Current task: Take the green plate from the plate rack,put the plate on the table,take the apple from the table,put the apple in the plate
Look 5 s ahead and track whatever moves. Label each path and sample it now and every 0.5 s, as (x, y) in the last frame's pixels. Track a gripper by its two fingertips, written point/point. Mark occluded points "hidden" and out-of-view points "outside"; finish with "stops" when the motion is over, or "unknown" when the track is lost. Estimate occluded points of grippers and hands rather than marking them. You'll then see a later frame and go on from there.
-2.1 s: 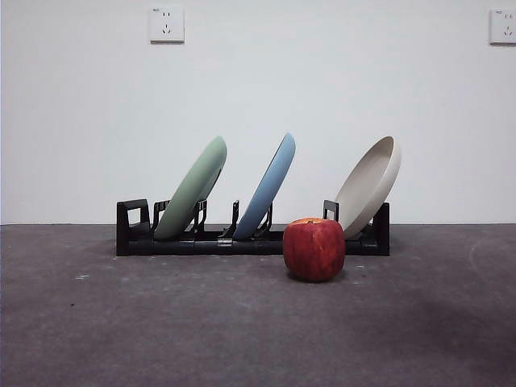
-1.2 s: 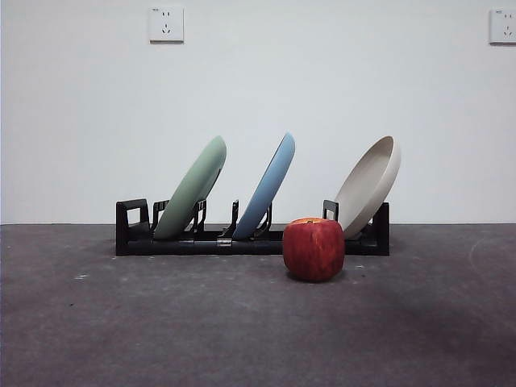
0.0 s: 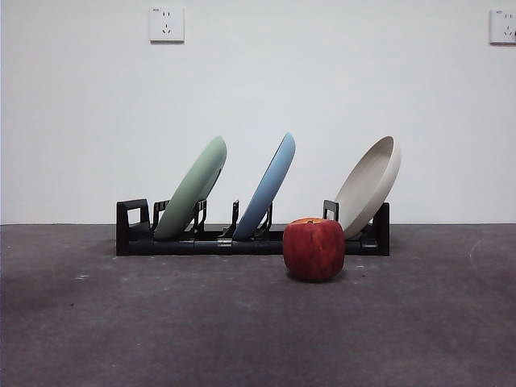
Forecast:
green plate: (190, 188) (190, 188) (190, 188) (190, 188) (190, 188) (191, 186) (181, 134) (162, 52) (172, 175) (183, 270) (189, 283)
left gripper: outside outside outside (172, 111)/(215, 90) (200, 157)/(238, 151) (211, 158)/(227, 158) (205, 100)/(210, 103) (191, 7)/(194, 10) (202, 169)/(205, 179) (196, 266)/(194, 285) (220, 238)/(220, 260)

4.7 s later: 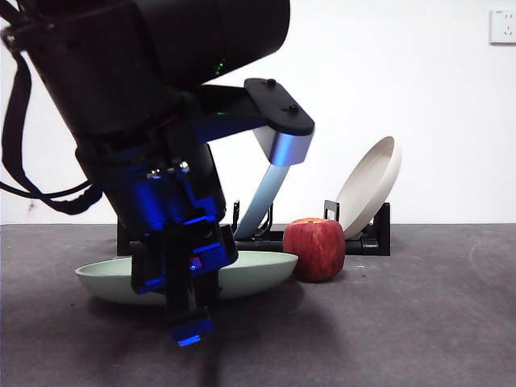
green plate: (187, 278) (191, 286) (193, 291) stops
red apple: (314, 249) (314, 249) (314, 249) (314, 249) (313, 249) (311, 231) (264, 214) (233, 245) (231, 262) stops
left gripper: (198, 274)/(195, 302) (234, 216)/(235, 234) (256, 179)/(260, 192) outside outside outside outside outside outside outside outside
right gripper: outside outside outside (299, 164)/(362, 182) (277, 241)/(336, 240) (283, 229)/(331, 227) (231, 212)/(286, 210) (197, 243)/(258, 239) (192, 233)/(262, 233) (343, 112)/(417, 123) outside

